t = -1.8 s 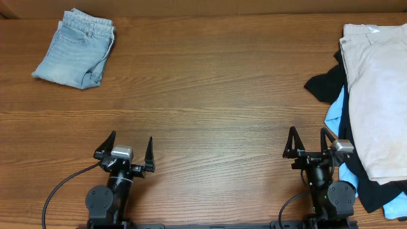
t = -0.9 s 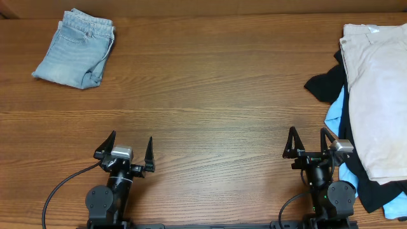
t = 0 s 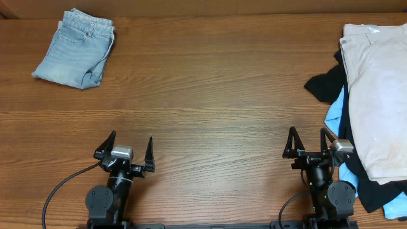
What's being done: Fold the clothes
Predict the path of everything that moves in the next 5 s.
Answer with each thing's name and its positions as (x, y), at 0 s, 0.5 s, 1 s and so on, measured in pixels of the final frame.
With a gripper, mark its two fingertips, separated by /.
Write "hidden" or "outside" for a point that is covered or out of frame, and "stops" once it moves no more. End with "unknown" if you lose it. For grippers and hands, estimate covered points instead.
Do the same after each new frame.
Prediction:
robot's left gripper: (116, 132)/(151, 138) (115, 132)/(150, 138) (115, 132)/(149, 137) (111, 129)/(147, 135) (101, 105)/(141, 111) (103, 88)/(141, 92) (116, 94)/(149, 95) (122, 90)/(154, 93) (122, 90)/(154, 93) (122, 86)/(154, 88) (122, 85)/(154, 87)
robot's right gripper: (291, 128)/(321, 129) (291, 128)/(321, 129) (291, 128)/(321, 129) (294, 127)/(326, 127) (313, 105)/(350, 108) (304, 67)/(343, 72) (312, 61)/(346, 71) outside outside outside outside

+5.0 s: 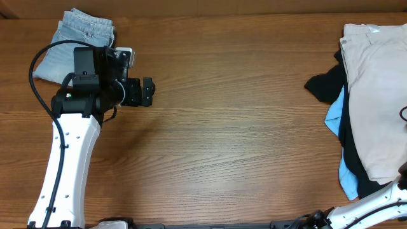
beige shorts: (383, 102) (375, 95) (367, 88) (278, 105) (244, 118) (238, 121) (238, 120) (236, 114) (233, 104) stops
robot's left gripper: (122, 85)/(154, 87) (123, 80)/(152, 83) (112, 72)/(143, 74) (70, 73)/(104, 68) (86, 77)/(117, 75) (158, 104)/(180, 113) (167, 124)/(182, 132) (163, 89)/(184, 100) (145, 48)/(172, 59) (135, 36)/(166, 46) (134, 38)/(166, 47)
robot's right gripper: outside outside (338, 57)/(338, 57) (183, 116)/(185, 115) (210, 96)/(238, 94) (254, 82)/(283, 86) (256, 82)/(285, 85) (255, 82)/(285, 85) (244, 84)/(272, 86) (209, 129)/(223, 128) (202, 141)/(218, 147)

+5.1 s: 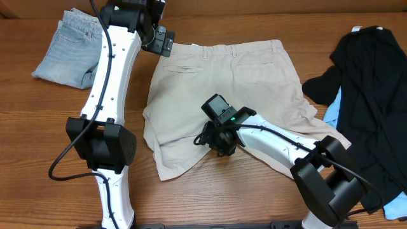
beige shorts: (233, 104) (233, 104) (233, 104) (233, 104) (233, 104) (233, 104) (233, 105) (233, 110) (234, 115) stops
robot's left gripper: (134, 38)/(166, 47) (134, 38)/(166, 47) (130, 38)/(162, 46) (128, 39)/(160, 47) (128, 39)/(160, 47) (128, 40)/(160, 48) (128, 41)/(160, 48) (128, 41)/(160, 49) (127, 40)/(159, 48) (145, 37)/(173, 50) (210, 56)/(225, 81)
robot's right gripper: (202, 142)/(217, 148) (205, 144)/(214, 148) (205, 145)/(214, 149) (209, 151)/(210, 151) (205, 140)/(219, 143) (207, 141)/(215, 143) (212, 146)/(212, 146) (225, 184)/(225, 184) (214, 211)/(231, 208) (229, 147)/(263, 154) (278, 108)/(308, 124)

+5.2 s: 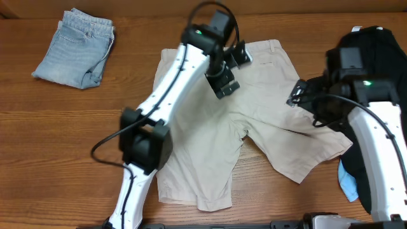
beige shorts: (235, 118) (235, 118) (214, 112) (178, 108) (170, 114) stops
folded light blue denim shorts: (76, 51) (76, 51) (76, 51) (71, 51) (65, 52) stops
robot's left gripper: (216, 70)/(230, 94) (221, 90)/(235, 111) (192, 82)/(215, 93) (138, 99)/(164, 93) (141, 101)/(167, 94) (148, 66)/(175, 62) (140, 35)/(171, 35) (139, 33)/(170, 34) (135, 32)/(166, 34) stops
robot's right gripper: (289, 101)/(319, 118) (293, 99)/(323, 116) (292, 95)/(322, 111) (277, 85)/(305, 100) (262, 109)/(284, 121) (254, 123)/(264, 128) (278, 138)/(279, 139) (245, 118)/(259, 121) (230, 135)/(245, 135) (235, 147)/(251, 148) (244, 163)/(262, 167)

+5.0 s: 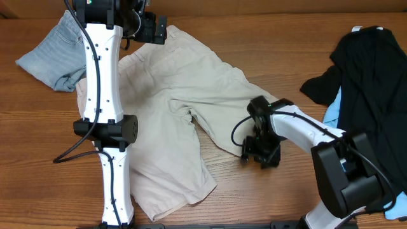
beige shorts: (170, 114) (170, 114) (170, 114) (176, 122) (176, 122) (176, 122) (176, 122) (177, 121) (180, 118) (185, 112) (190, 106)
robot's left gripper: (135, 34)/(166, 36) (132, 32)/(164, 34) (128, 30)/(160, 33) (127, 30)/(160, 33) (150, 40)/(179, 48) (166, 67)/(195, 78) (163, 114)/(189, 124) (171, 123)/(191, 137) (178, 107)/(200, 119) (199, 90)/(223, 89) (199, 86)/(224, 82)
robot's right gripper: (244, 163)/(262, 167) (230, 113)/(247, 111) (230, 133)/(247, 130) (240, 155)/(260, 155) (234, 125)/(256, 127) (276, 103)/(301, 112) (280, 97)/(307, 107) (280, 94)/(307, 105) (279, 91)/(307, 102) (279, 90)/(306, 100) (274, 91)/(301, 102)

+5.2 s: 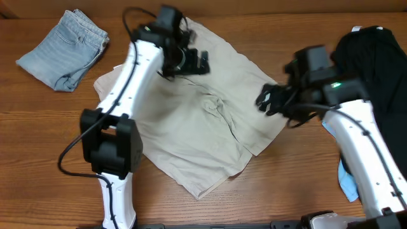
beige shorts: (192, 104) (191, 103) (190, 103) (190, 102) (191, 103) (191, 104) (191, 104) (200, 98) (210, 91) (213, 90) (213, 90)
robot's left gripper: (181, 71)/(208, 69) (150, 48)/(180, 48) (148, 49)/(178, 49) (146, 49)/(176, 50) (146, 49)/(176, 50) (146, 48)/(176, 49) (146, 50)/(176, 51) (145, 50)/(176, 51) (145, 49)/(176, 50) (142, 50)/(173, 54) (141, 48)/(171, 55)
robot's right gripper: (255, 105)/(282, 112) (231, 146)/(257, 144) (234, 150)/(260, 148) (257, 117)/(283, 125) (264, 107)/(288, 114) (269, 94)/(291, 101) (259, 108)/(280, 114) (264, 79)/(285, 84) (276, 55)/(298, 62) (278, 65)/(304, 74) (269, 76)/(295, 86)

